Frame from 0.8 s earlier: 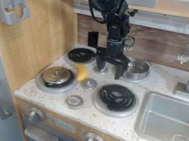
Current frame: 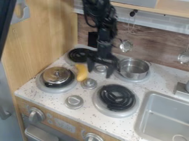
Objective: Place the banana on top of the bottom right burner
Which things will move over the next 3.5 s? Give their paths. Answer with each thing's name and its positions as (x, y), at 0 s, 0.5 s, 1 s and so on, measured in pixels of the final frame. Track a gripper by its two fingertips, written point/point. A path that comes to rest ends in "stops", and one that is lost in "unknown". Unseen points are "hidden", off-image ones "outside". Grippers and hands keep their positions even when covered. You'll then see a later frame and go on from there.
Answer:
yellow toy banana: (82, 72) (82, 73) (83, 73) (84, 73) (94, 78) (100, 89) (106, 92) (107, 95)
black robot gripper: (90, 72)/(107, 78) (86, 73)/(102, 78) (83, 74)/(97, 78) (80, 75)/(91, 78) (90, 79)/(102, 83) (97, 90)/(109, 95) (102, 94)/(114, 100) (101, 94)/(116, 102)

